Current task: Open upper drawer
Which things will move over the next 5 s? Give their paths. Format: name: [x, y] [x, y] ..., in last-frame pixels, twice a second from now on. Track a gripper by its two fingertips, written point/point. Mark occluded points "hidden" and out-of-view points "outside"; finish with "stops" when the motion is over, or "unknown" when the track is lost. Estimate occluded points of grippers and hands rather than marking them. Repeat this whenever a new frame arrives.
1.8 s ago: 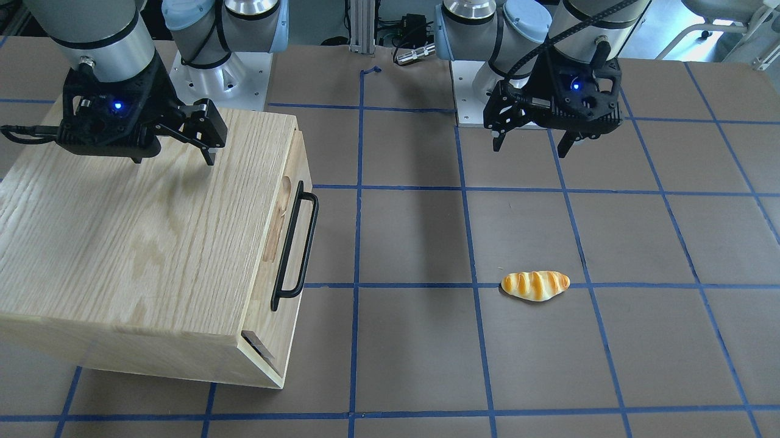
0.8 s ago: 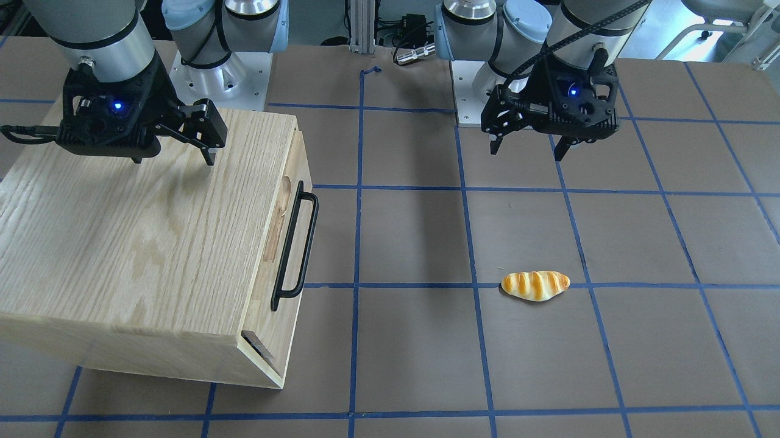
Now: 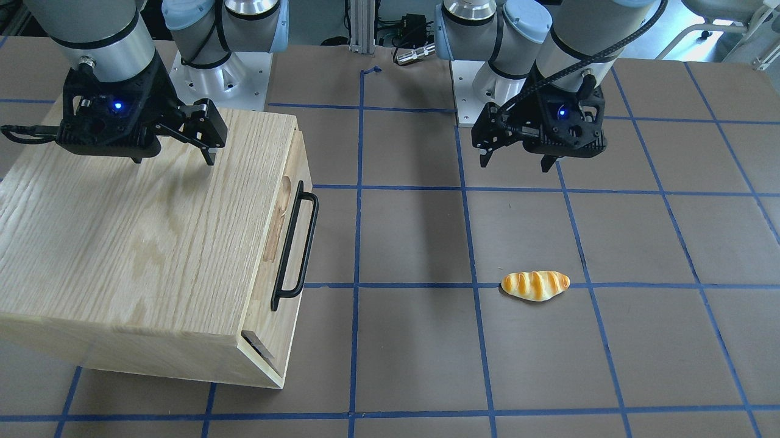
upper wooden drawer with black handle: [190, 246] [190, 246] [190, 246] [190, 246] [190, 246] [190, 246] [191, 246] [196, 246] [201, 247] [212, 247] [226, 248]
robot's left gripper: [541, 166]/[485, 162] [464, 205]/[412, 201] [393, 232]/[341, 228] [362, 235]/[311, 230] [352, 241]/[300, 234] [354, 245]/[302, 237] [356, 249]/[304, 242] [361, 251]/[309, 243] [366, 253]/[313, 243] [374, 254]/[322, 244] [393, 254]/[340, 243]

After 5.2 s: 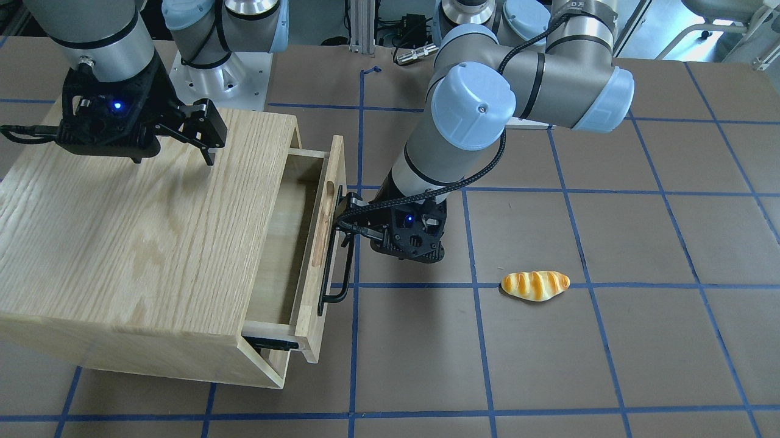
upper wooden drawer with black handle: [232, 248] [251, 249] [270, 251] [289, 252] [296, 252] [302, 252] stops
robot's left gripper: [399, 255]/[347, 244] [419, 255]/[368, 243] [443, 258]/[393, 247] [455, 259]/[404, 249] [461, 253]/[410, 245] [469, 250]/[417, 243] [470, 244]/[418, 237] [477, 218]/[424, 210] [542, 167]/[483, 160] [575, 140]/[515, 137] [579, 143]/[519, 140]

